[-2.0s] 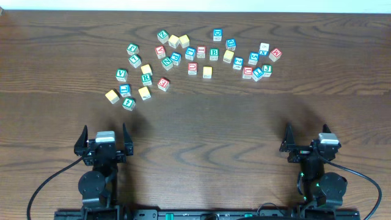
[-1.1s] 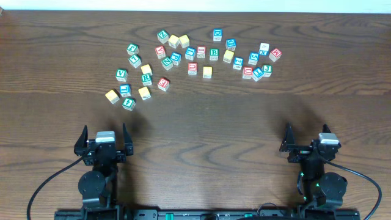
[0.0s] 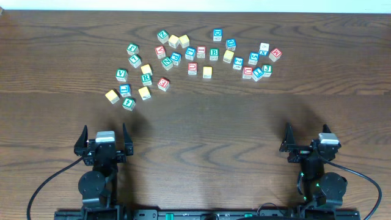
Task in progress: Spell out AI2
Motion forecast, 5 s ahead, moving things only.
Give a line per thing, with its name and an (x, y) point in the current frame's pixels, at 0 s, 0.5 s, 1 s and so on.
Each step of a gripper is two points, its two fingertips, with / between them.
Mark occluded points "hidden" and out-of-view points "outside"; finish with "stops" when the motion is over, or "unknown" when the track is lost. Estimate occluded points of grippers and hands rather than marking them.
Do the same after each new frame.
robot's left gripper: (88, 127)/(123, 125) (88, 127)/(122, 125) (88, 127)/(122, 125) (86, 125)/(121, 123) (86, 90)/(123, 92) (97, 45)/(130, 46) (130, 25)/(155, 23) (140, 36)/(157, 30) (148, 48)/(163, 42) (152, 51)/(165, 46) (152, 50)/(162, 47)

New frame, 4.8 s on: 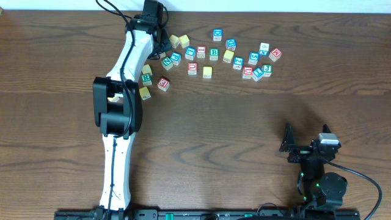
red letter A block: (160, 52) hidden hidden hidden hidden (162, 71) (170, 82) (179, 93) (186, 102) stops
robot's left gripper: (153, 50)/(163, 46) (152, 51)/(162, 47) (154, 54)/(161, 51) (154, 54)/(160, 52) (149, 51)/(156, 51) (159, 68)/(166, 70) (183, 98)/(188, 102) (188, 94)/(193, 99) (188, 92)/(192, 99) (181, 82)/(186, 89) (186, 98)/(186, 98)

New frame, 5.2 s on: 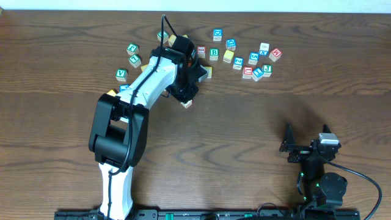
red letter A block: (186, 102) (181, 100) stops
robot's left gripper: (188, 97)/(188, 98) (181, 95)/(182, 96) (179, 97)/(180, 97) (175, 92)/(176, 92) (174, 93)/(175, 93) (174, 97)/(175, 98) (174, 97)/(175, 97) (180, 95)/(181, 95) (181, 100)/(182, 100) (178, 98)/(178, 98) (177, 98)/(178, 98)

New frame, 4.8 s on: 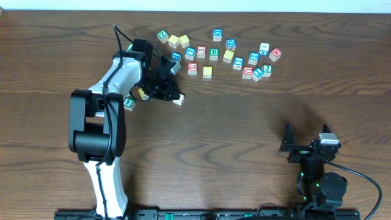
red letter A block: (178, 99) (178, 99) (184, 100) (187, 101) stops
robot's left gripper: (177, 98)/(178, 98) (177, 99)/(177, 99) (180, 99)/(180, 99) (186, 101)/(187, 101) (185, 96)/(185, 96) (184, 96)/(184, 97) (183, 94)/(183, 94) (183, 96)/(184, 96) (183, 96)/(183, 96) (174, 101)/(175, 101) (172, 101)/(173, 101)

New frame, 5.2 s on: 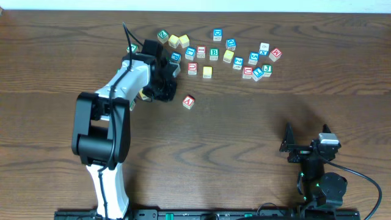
robot's left gripper: (171, 96)/(172, 97) (161, 67)/(163, 67) (158, 76)/(160, 77) (155, 77)/(162, 79) (157, 81)/(165, 83) (153, 72)/(160, 74) (104, 66)/(123, 64) (96, 69)/(128, 65) stops
robot's right gripper: (288, 124)/(322, 125) (288, 124)/(322, 125) (288, 124)/(322, 125) (288, 124)/(322, 125) (279, 124)/(312, 119) (274, 90)/(306, 78) (244, 36)/(272, 28) (182, 44)/(204, 30) (186, 45)/(203, 41) (198, 39)/(210, 40) (199, 45)/(208, 46)

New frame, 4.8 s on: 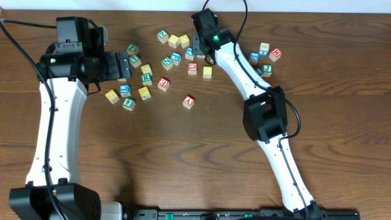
red letter I block: (201, 52) hidden hidden hidden (218, 76) (214, 93) hidden hidden hidden (208, 110) (208, 110)
robot's right gripper: (198, 45)/(209, 46) (200, 49)/(208, 49) (201, 49)/(207, 49) (203, 44)/(209, 44) (211, 65)/(217, 65) (208, 94)/(214, 92) (208, 98)/(213, 96) (211, 93)/(216, 91) (206, 104)/(211, 102) (203, 104)/(212, 100) (203, 102)/(213, 98)

